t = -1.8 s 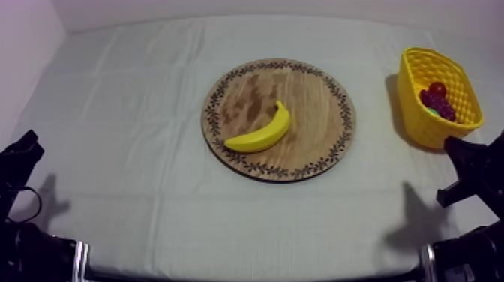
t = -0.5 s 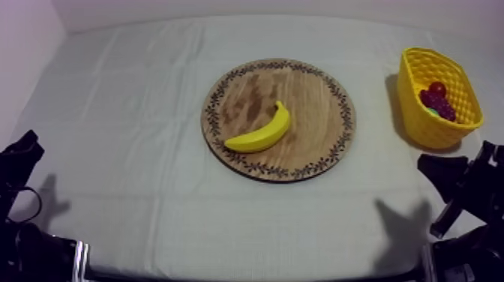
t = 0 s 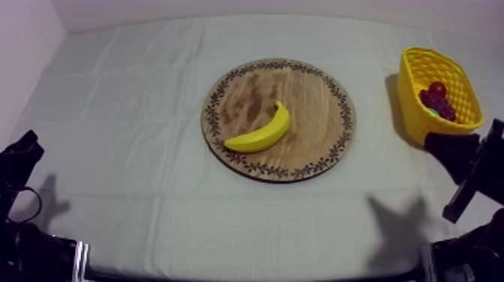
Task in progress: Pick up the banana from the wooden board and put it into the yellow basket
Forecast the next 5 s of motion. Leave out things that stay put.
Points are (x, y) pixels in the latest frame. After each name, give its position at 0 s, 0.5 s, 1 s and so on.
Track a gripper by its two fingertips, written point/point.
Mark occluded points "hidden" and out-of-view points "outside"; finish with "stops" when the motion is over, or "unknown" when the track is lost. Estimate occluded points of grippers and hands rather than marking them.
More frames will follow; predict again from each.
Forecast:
robot's right gripper: (429, 136)/(430, 136) (432, 57)/(432, 57) outside (280, 5)/(280, 4) outside (282, 10)/outside (296, 43)/outside (295, 105)/(267, 49) (286, 128)/(264, 81) (283, 147)/(264, 104) (278, 151)/(263, 111)

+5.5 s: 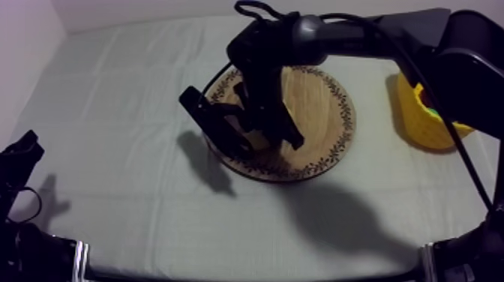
yellow banana: (261, 132) (267, 94) (273, 56) (286, 24) (328, 18) (370, 12) (411, 15) (449, 27) (479, 42) (476, 65) (461, 83)
robot's right gripper: (272, 141)/(266, 123) (274, 125)/(268, 107) (286, 66)/(278, 44) (299, 42)/(292, 17) (315, 23)/(316, 2) (351, 10)/outside (393, 11)/(406, 1) (432, 20)/(447, 14) (465, 32)/(479, 30) (464, 57)/(478, 53) (446, 75)/(460, 72)

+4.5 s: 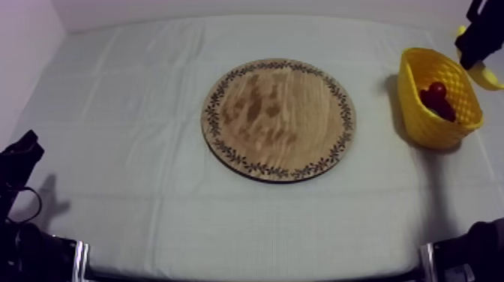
yellow banana: (476, 65) (461, 83) (447, 91) (433, 98) stops
robot's right gripper: (464, 57)/(478, 53) (446, 75)/(460, 72) (432, 89)/(445, 86) (422, 93)/(449, 87) (426, 79)/(460, 72) (443, 61)/(470, 56) (465, 68)/(478, 64) (471, 89)/(478, 85) (469, 134)/(470, 134) (462, 136)/(463, 136) (462, 138)/(462, 138)

